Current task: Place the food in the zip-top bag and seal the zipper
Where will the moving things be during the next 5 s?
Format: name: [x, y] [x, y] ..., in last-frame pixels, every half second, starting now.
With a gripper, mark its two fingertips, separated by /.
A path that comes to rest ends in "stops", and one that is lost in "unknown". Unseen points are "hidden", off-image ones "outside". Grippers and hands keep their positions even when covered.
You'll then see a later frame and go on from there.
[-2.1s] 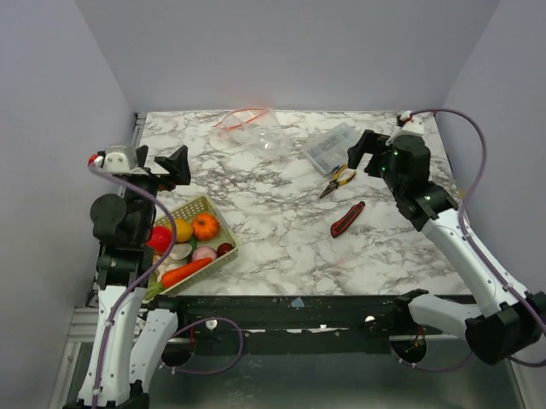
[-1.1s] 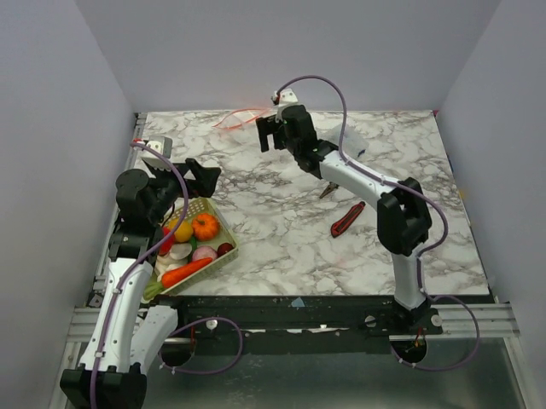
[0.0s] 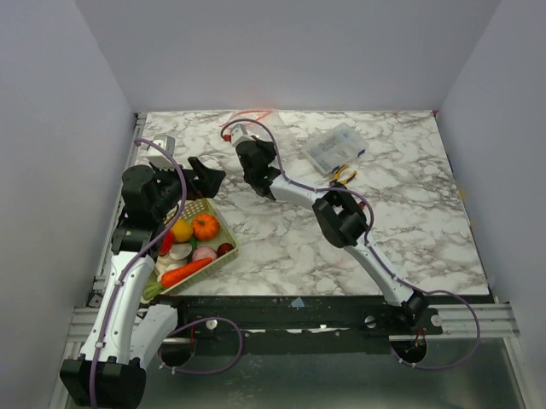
clear zip-top bag with orange zipper: [259, 134] [265, 161] [274, 178] [292, 188] [296, 197] [284, 208] [279, 221] [283, 223] [291, 227] [296, 233] [296, 222]
robot's left gripper: [198, 171]/[224, 171] [199, 172]/[224, 170] [214, 185]/[233, 177] [230, 213]/[234, 189] [237, 198]/[240, 168] [244, 199]/[259, 183] [251, 176]/[274, 176] [261, 187]/[284, 189] [275, 201]/[293, 202] [285, 209]/[294, 209] [283, 209]/[283, 209]
robot's right gripper: [270, 143]/[270, 143] [286, 153]/[286, 153] [299, 197]/[299, 197] [310, 203]/[310, 203] [306, 211]/[306, 211] [286, 231]/[288, 229] [279, 230]/[298, 221] [295, 250]/[311, 247] [298, 249]/[315, 247] [299, 246]/[314, 245] [300, 241]/[317, 242]

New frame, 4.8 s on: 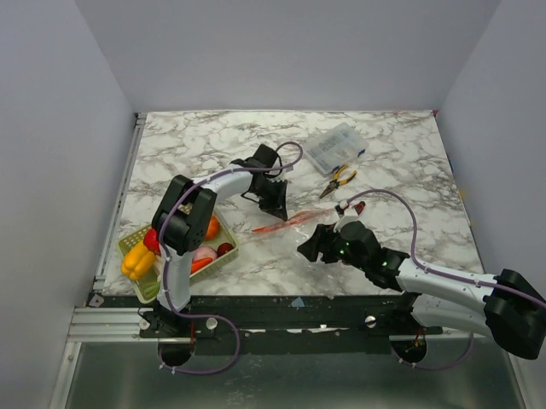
clear zip-top bag with orange zipper: [299, 239] [293, 198] [288, 200] [291, 202] [295, 203] [299, 202] [298, 196] [275, 189] [258, 184] [249, 184] [249, 186]
robot's left gripper: [287, 218]/[287, 218] [273, 178]/[274, 178] [268, 173]/[268, 173] [269, 179]/[269, 179] [273, 181]/[273, 181] [266, 181]/[285, 187] [257, 193]/[273, 196] [264, 194]/[264, 194] [238, 179]/[238, 179] [243, 183]/[244, 183] [248, 186]/[248, 186]
robot's right gripper: [299, 246]/[315, 245] [300, 200]/[323, 210] [282, 150]/[306, 170] [281, 161]/[300, 180] [285, 175]/[286, 176] [297, 170]/[297, 170] [289, 166]/[289, 166] [279, 168]/[280, 168] [255, 171]/[279, 175] [257, 176]/[279, 176] [265, 171]/[277, 171]

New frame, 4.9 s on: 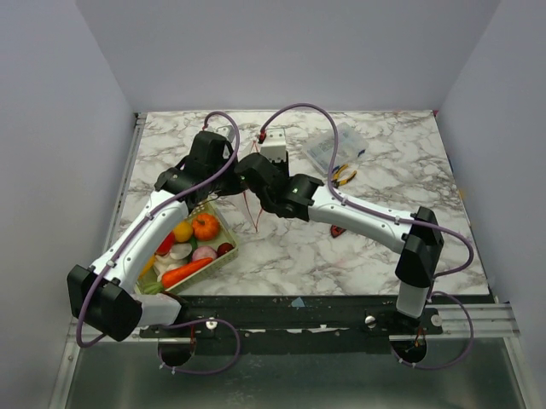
clear zip-top bag with orange zipper: [248, 186] [251, 187] [282, 187] [271, 192] [271, 189] [291, 175] [304, 174] [296, 189] [300, 189] stops
robot's left gripper: [247, 186]/[247, 186] [246, 184]/[246, 184] [262, 184]/[274, 181] [228, 198]/[252, 198] [194, 216]/[224, 212] [232, 200]/[254, 201] [193, 218]/[222, 210] [184, 229]/[209, 219] [168, 248]/[194, 231] [136, 241]/[162, 219] [147, 240]/[170, 221]
robot's right gripper: [263, 171]/[276, 171] [277, 177]/[277, 177] [303, 165]/[303, 165] [300, 172]/[300, 172] [267, 191]/[267, 191] [333, 159]/[333, 159] [280, 193]/[280, 193] [271, 199]/[271, 199] stops

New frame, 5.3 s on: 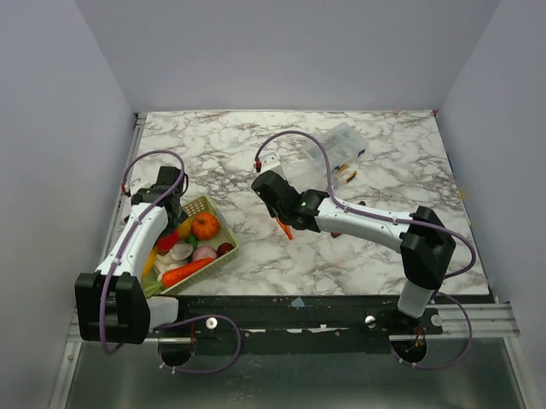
clear zip-top bag with orange zipper: [303, 191] [298, 193] [293, 195] [282, 193] [275, 190] [276, 191] [277, 193] stops
red apple: [165, 239] [168, 234] [224, 205] [260, 207] [263, 207] [272, 209] [281, 212] [285, 211] stops
robot's left gripper: [151, 243]/[171, 226] [155, 237]/[172, 222] [216, 206]/[230, 197] [261, 205]/[269, 205] [256, 204]/[268, 203] [248, 204]/[267, 205] [216, 202]/[244, 203] [145, 225]/[177, 210] [113, 260]/[134, 234] [123, 274]/[139, 245] [130, 276]/[145, 247]
robot's right gripper: [275, 199]/[275, 199] [274, 196]/[274, 196] [272, 195]/[272, 195] [268, 187]/[268, 187] [258, 187]/[258, 187] [260, 189]/[260, 189] [267, 186]/[267, 186] [272, 183]/[272, 183] stops

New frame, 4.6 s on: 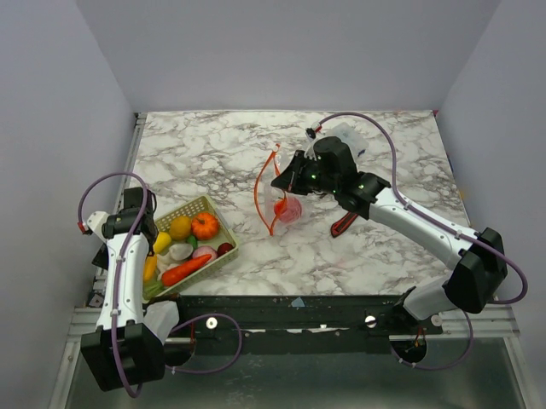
clear zip-top bag with orange zipper: [281, 192] [281, 192] [281, 192] [280, 192] [280, 193] [280, 193] [280, 193] [280, 193] [280, 193] [271, 189] [267, 191]
yellow bell pepper: [145, 267] [148, 267] [150, 267] [152, 268] [157, 269] [161, 269] [157, 260] [157, 240] [247, 200] [255, 199] [257, 201]
robot's left gripper: [125, 276]/[141, 247] [131, 276]/[145, 247] [136, 271]/[147, 249] [133, 271]/[149, 241] [146, 278]/[159, 247] [151, 279]/[160, 252] [147, 270]/[155, 244] [145, 243]/[157, 218] [236, 193]/[248, 193] [249, 200]/[260, 202] [246, 193]/[260, 186]
robot's right gripper: [273, 183]/[273, 183] [274, 182]/[274, 182] [274, 183]/[274, 183] [272, 184]/[272, 184] [271, 185]/[271, 185] [272, 184]/[272, 184] [272, 184]/[272, 184] [272, 184]/[272, 184] [271, 185]/[271, 185] [263, 178]/[263, 178] [260, 183]/[260, 183]

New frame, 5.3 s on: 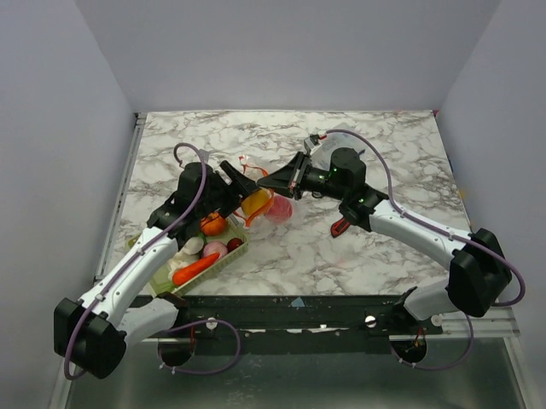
clear zip-top bag with orange zipper: [266, 194] [264, 205] [267, 206] [273, 207] [278, 203] [276, 203] [282, 204] [286, 204] stops
red apple: [278, 209] [274, 228] [281, 228] [283, 230] [276, 235] [277, 235] [291, 233] [292, 235] stops
yellow bell pepper: [256, 203] [261, 218] [270, 224] [273, 225] [275, 222] [266, 212] [278, 212] [279, 213] [283, 212] stops
robot's left gripper: [244, 199]/[259, 185] [239, 200]/[261, 195] [219, 204]/[242, 203] [260, 213]/[260, 213] [262, 198]/[262, 198] [265, 196]/[265, 196] [263, 208]/[267, 206] [209, 206]/[233, 204] [175, 226]/[201, 215] [180, 225]/[200, 216] [180, 226]/[196, 218]
robot's right gripper: [258, 182]/[258, 182] [263, 186]/[263, 186] [265, 188]/[265, 188] [279, 187]/[279, 187] [295, 166]/[295, 166] [292, 163]/[292, 163] [290, 174]/[290, 174] [293, 173]/[293, 173] stops

